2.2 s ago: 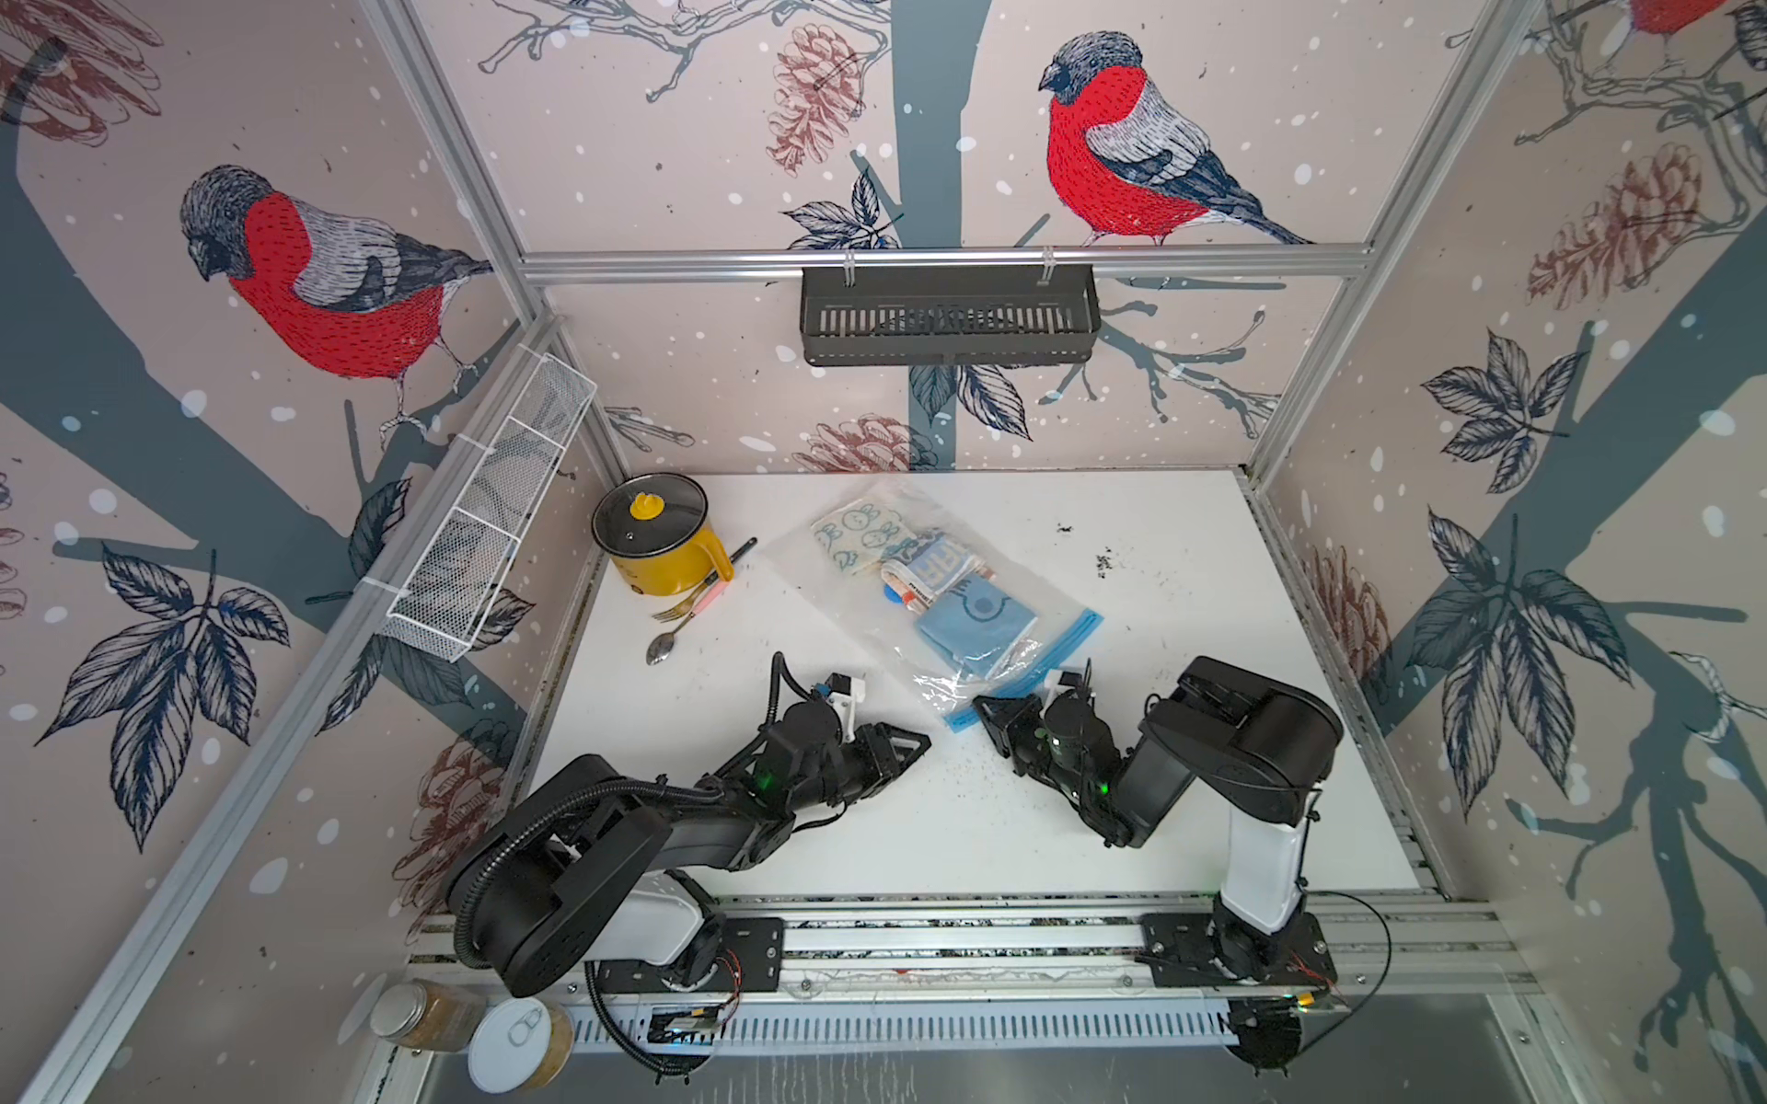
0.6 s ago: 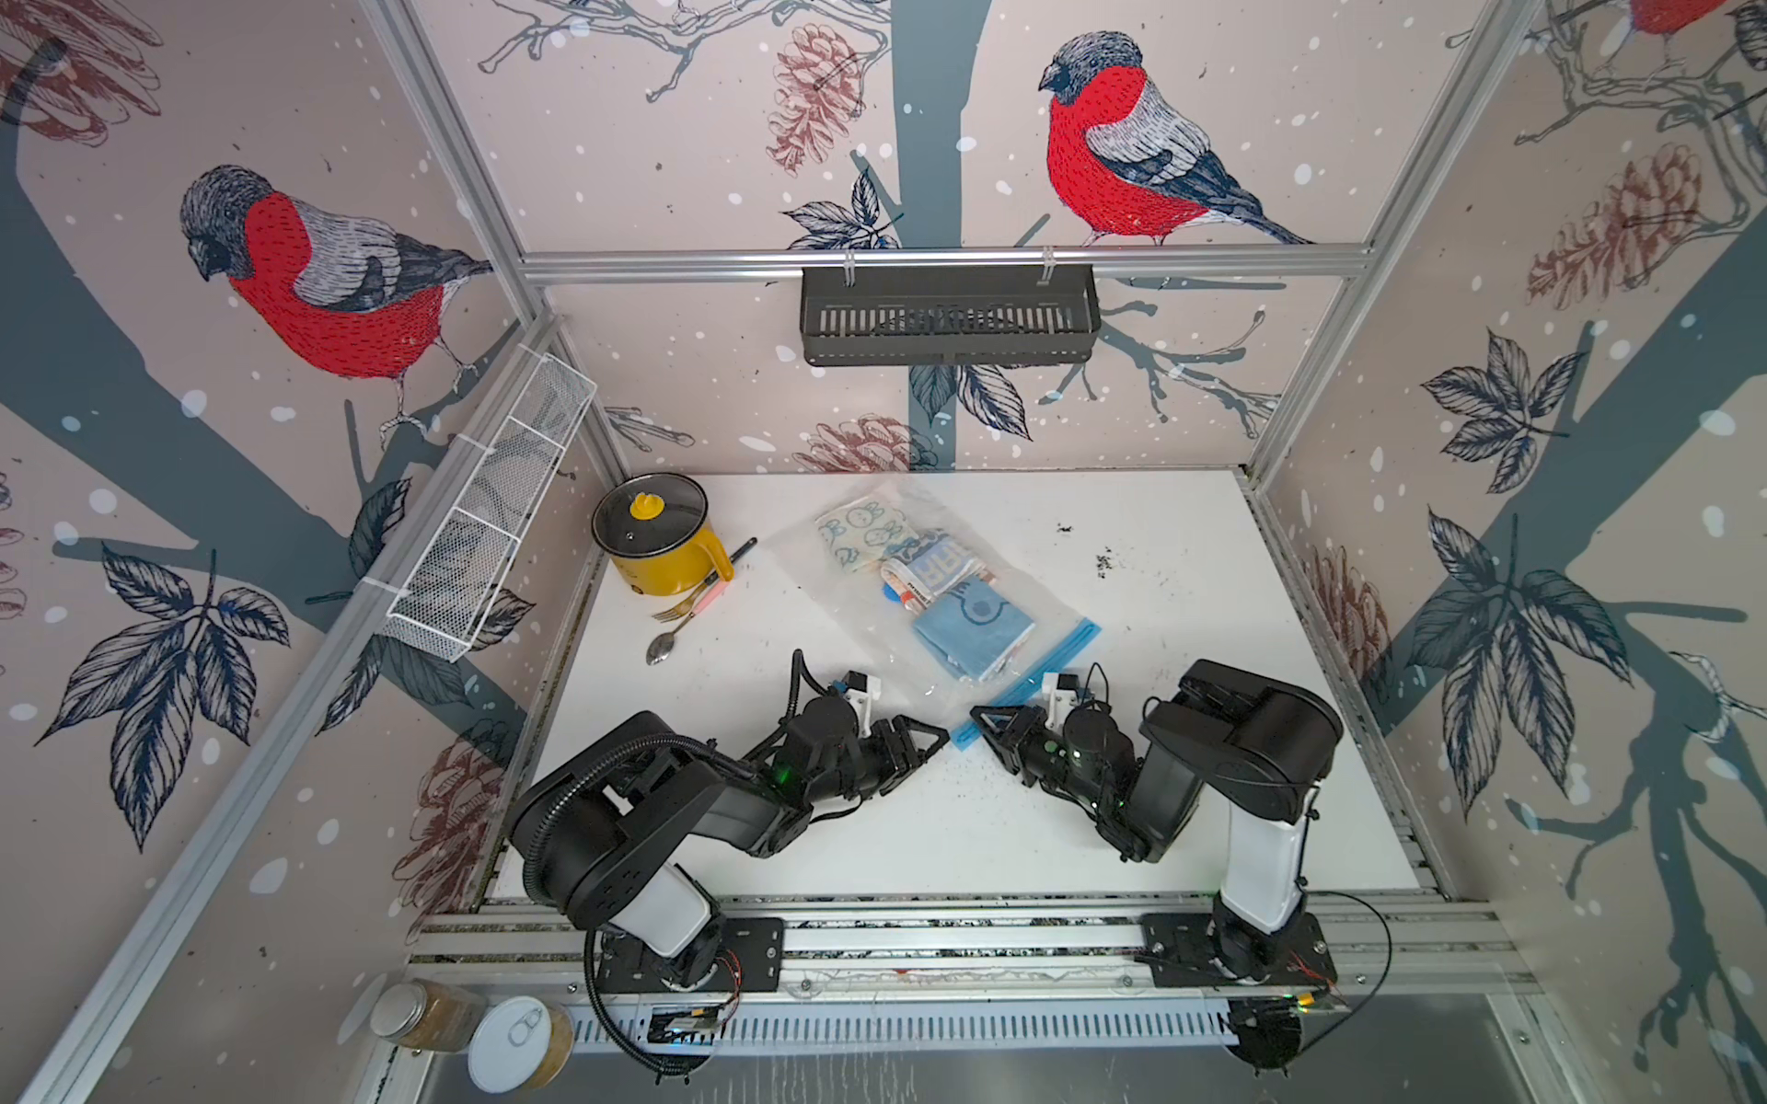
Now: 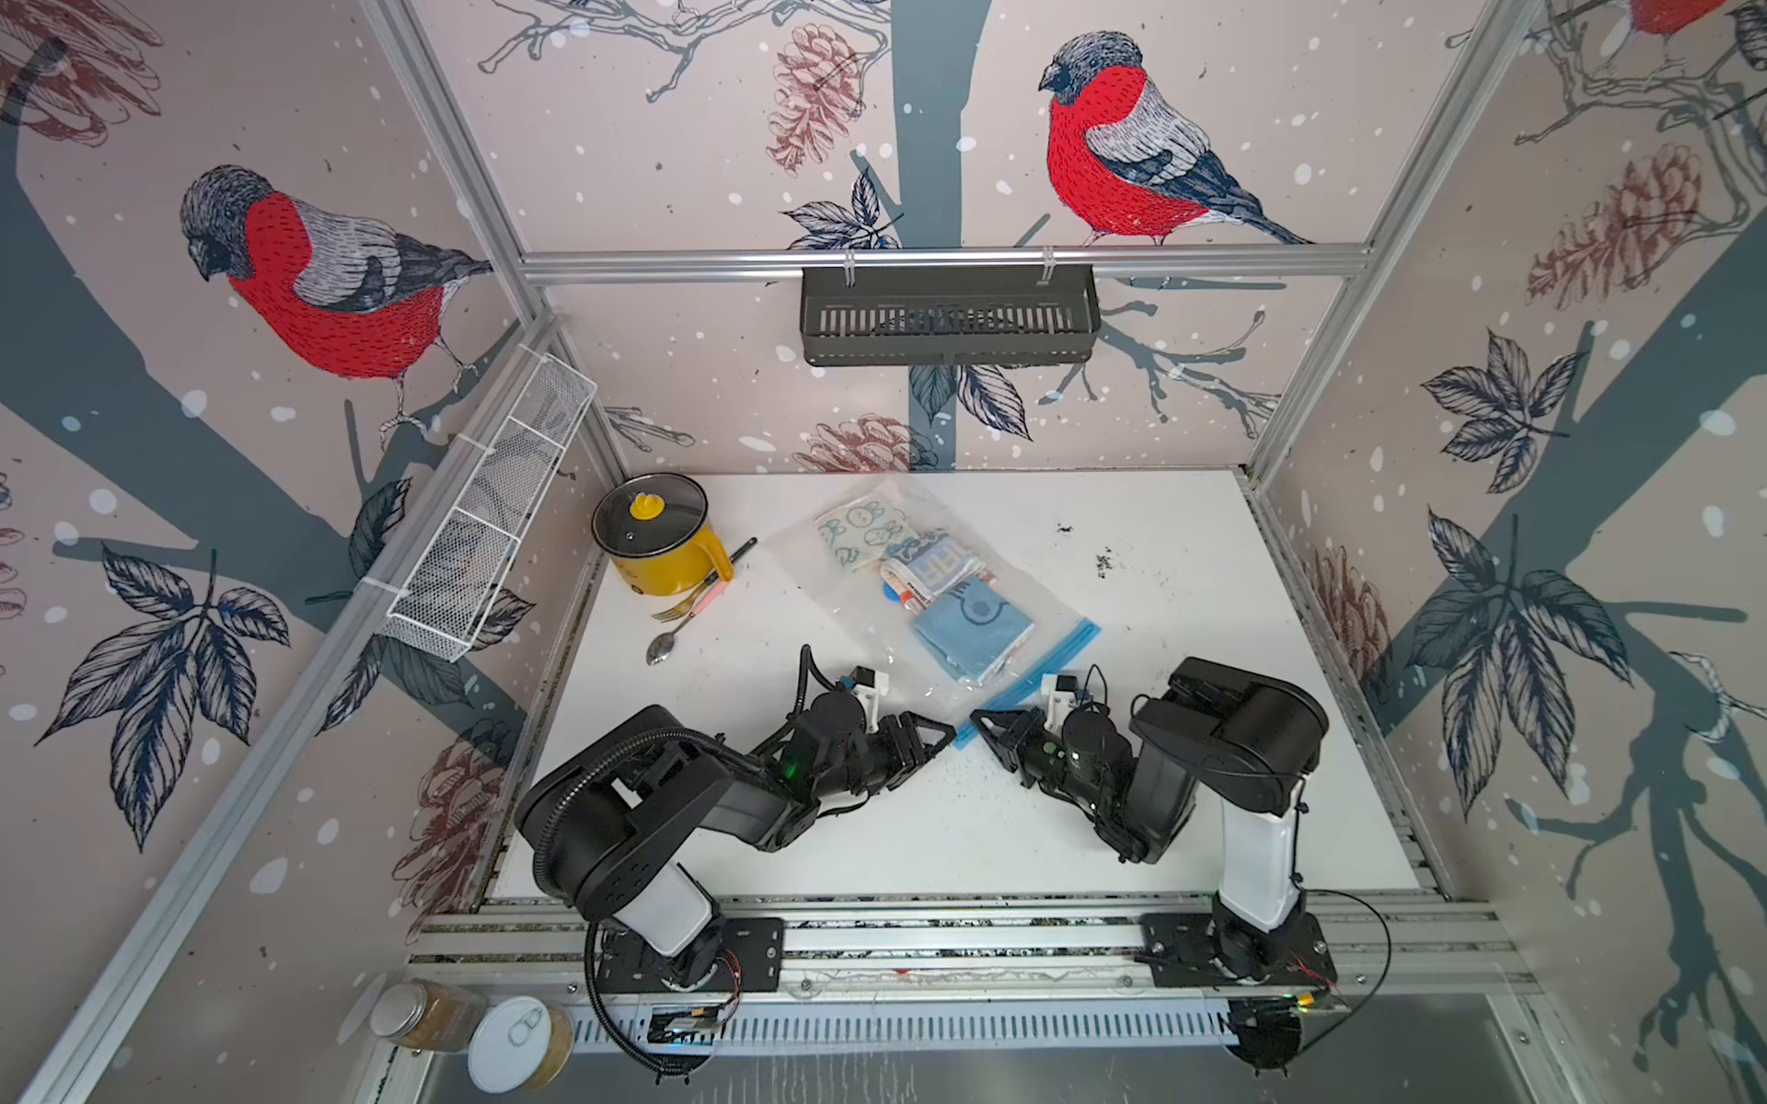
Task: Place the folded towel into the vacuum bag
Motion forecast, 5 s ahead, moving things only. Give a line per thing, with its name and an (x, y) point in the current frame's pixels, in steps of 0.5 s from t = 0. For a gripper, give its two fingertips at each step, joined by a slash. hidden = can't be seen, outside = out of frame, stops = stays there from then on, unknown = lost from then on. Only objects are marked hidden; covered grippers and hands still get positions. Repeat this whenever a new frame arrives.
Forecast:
robot's left gripper: (935, 750)/(954, 734) (954, 742)/(969, 729) (970, 734)/(977, 726) (976, 730)/(976, 729) (975, 731)/(975, 731) (974, 731)/(975, 731) (971, 729)/(971, 729) (963, 733)/(963, 733) (957, 734)/(957, 734) (949, 737)/(949, 737) (932, 747)/(932, 747)
robot's right gripper: (973, 716)/(974, 718) (970, 713)/(971, 715) (972, 714)/(972, 717) (972, 712)/(973, 714) (975, 704)/(977, 714) (973, 711)/(974, 712) (976, 708)/(977, 711) (983, 708)/(984, 711) (997, 707)/(997, 710) (1009, 700)/(1010, 704) (1026, 699)/(1027, 702)

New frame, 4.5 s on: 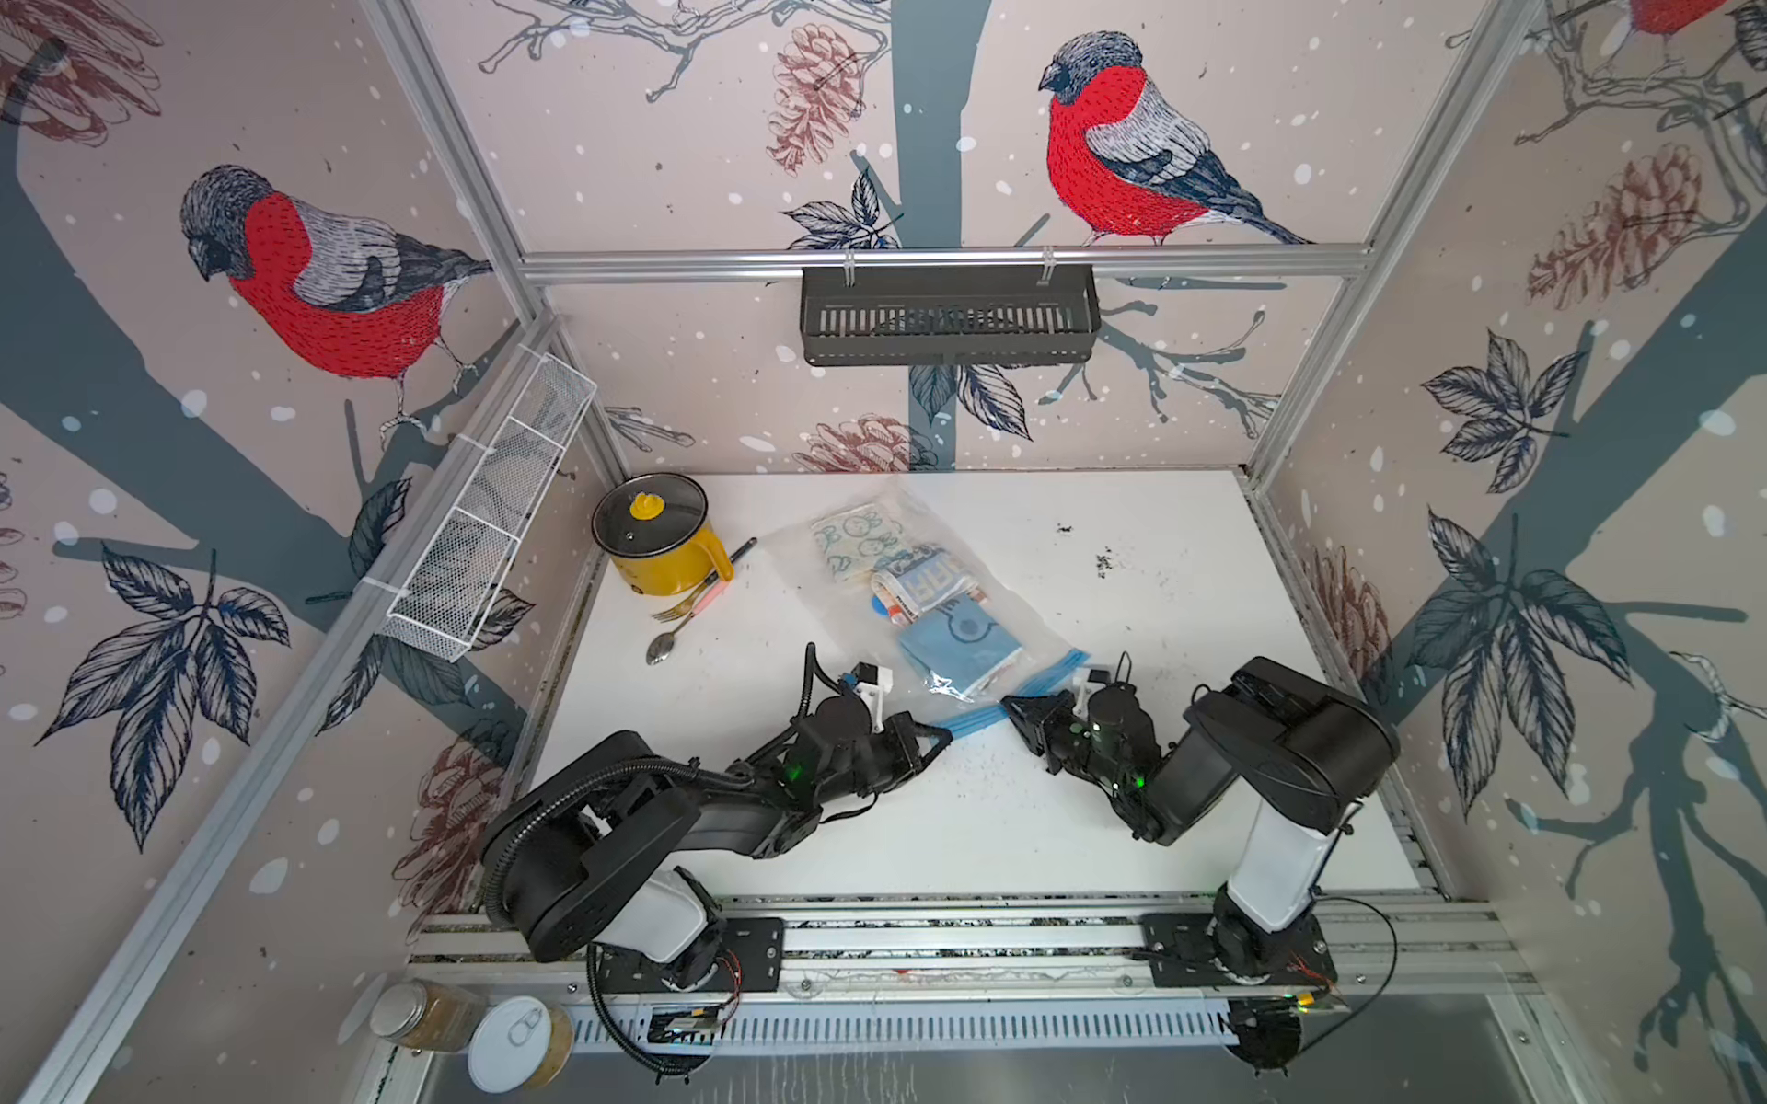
clear vacuum bag with blue zipper and folded towels: (919, 607) (915, 614) (910, 618) (903, 624) (903, 624) (900, 627) (900, 628) (900, 629) (895, 633) (905, 633) (964, 615)
robot's left gripper: (949, 737)/(949, 737) (932, 747)/(932, 747) (912, 761)/(912, 761) (896, 772)/(896, 772) (889, 775)/(889, 775) (874, 780)/(889, 773) (813, 737)/(847, 715) (792, 709)/(822, 684) (809, 685)/(829, 668) (818, 673)/(833, 659) (804, 629)/(831, 612)
robot's right gripper: (1009, 700)/(1010, 704) (1026, 699)/(1027, 702) (1043, 695)/(1044, 698) (1054, 689)/(1055, 692) (1055, 690)/(1056, 693) (1037, 685)/(1050, 699) (1061, 635)/(1101, 656) (1000, 621)/(1036, 633) (953, 629)/(976, 632) (974, 636)/(980, 638) (1054, 634)/(1055, 634)

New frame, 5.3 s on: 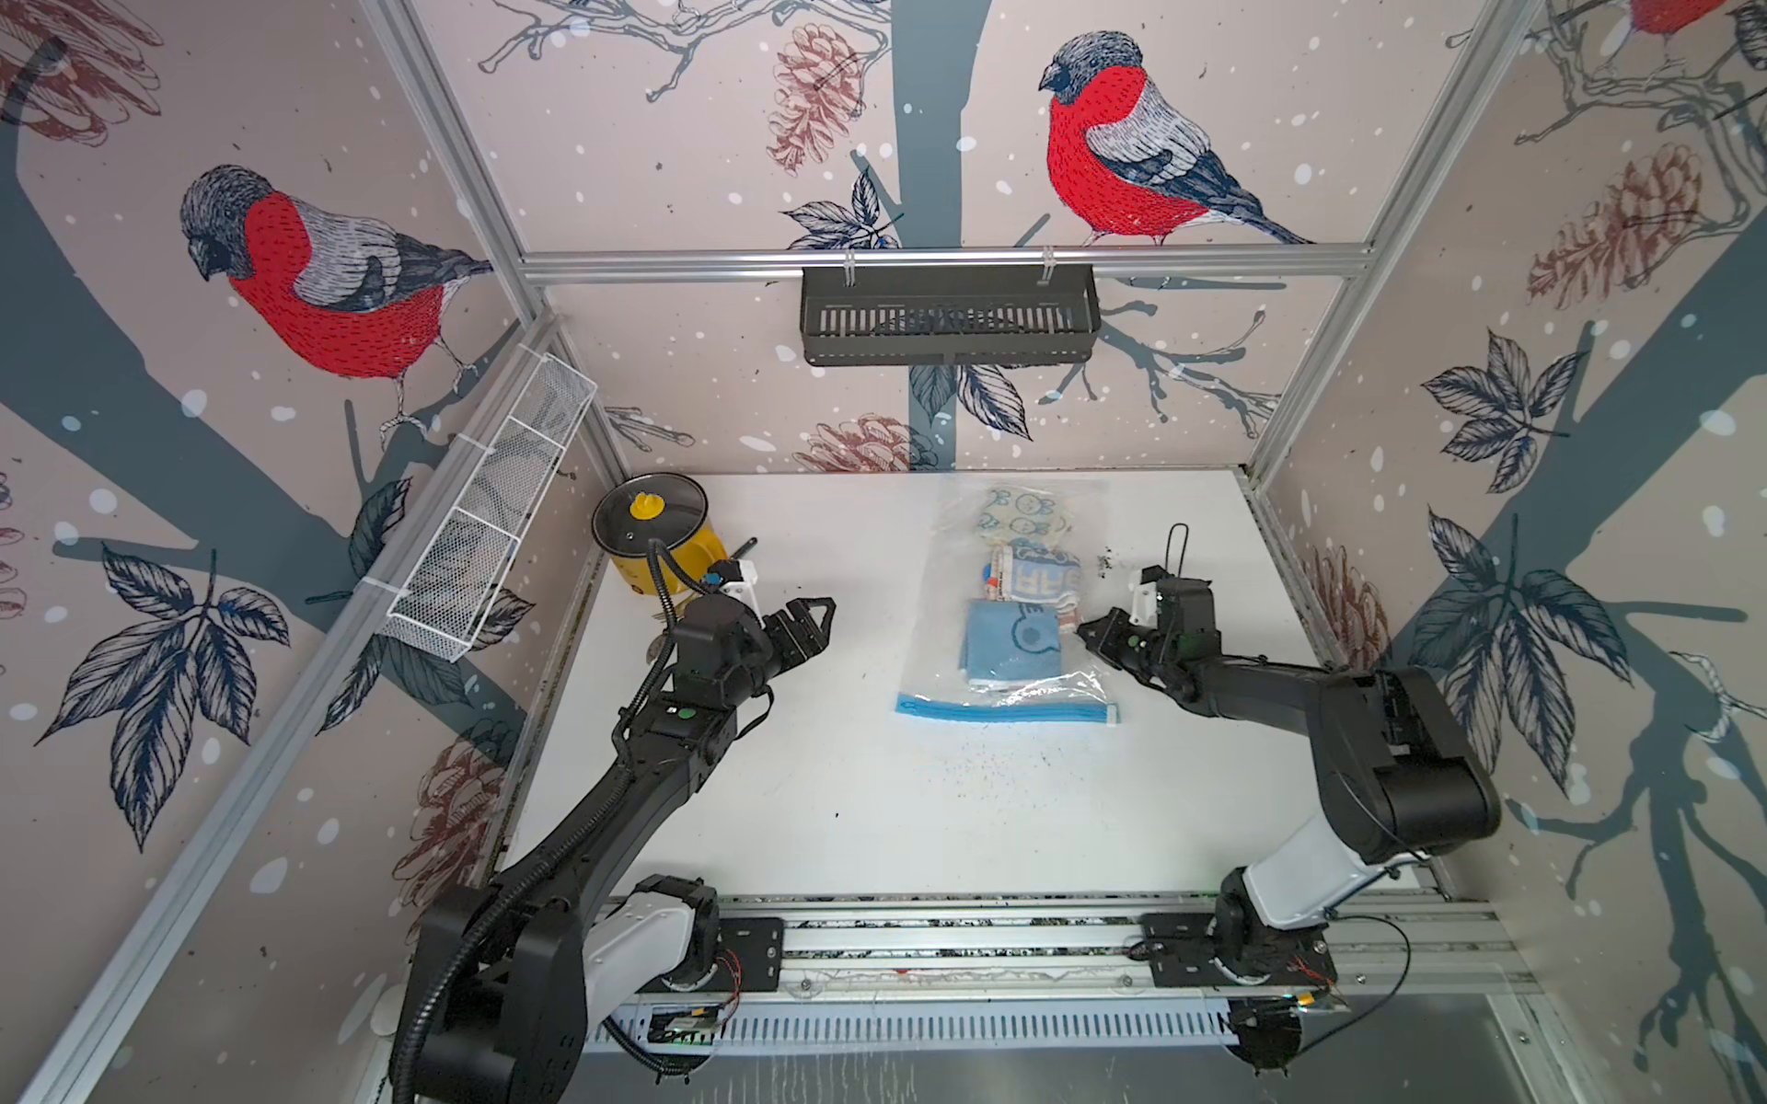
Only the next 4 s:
robot's left gripper: (795, 622)/(832, 603) (739, 593)/(802, 583) (704, 614)/(773, 603) (646, 619)/(716, 592) (631, 665)/(695, 632) (676, 634)/(742, 621) (684, 625)/(748, 617) stops
robot's right gripper: (1078, 629)/(1079, 629) (1044, 605)/(1061, 613) (1093, 545)/(1156, 561) (1188, 573)/(1267, 592) (1221, 626)/(1297, 654) (1182, 617)/(1257, 630) (1168, 630)/(1239, 639) (1172, 609)/(1242, 622) (1173, 609)/(1243, 622)

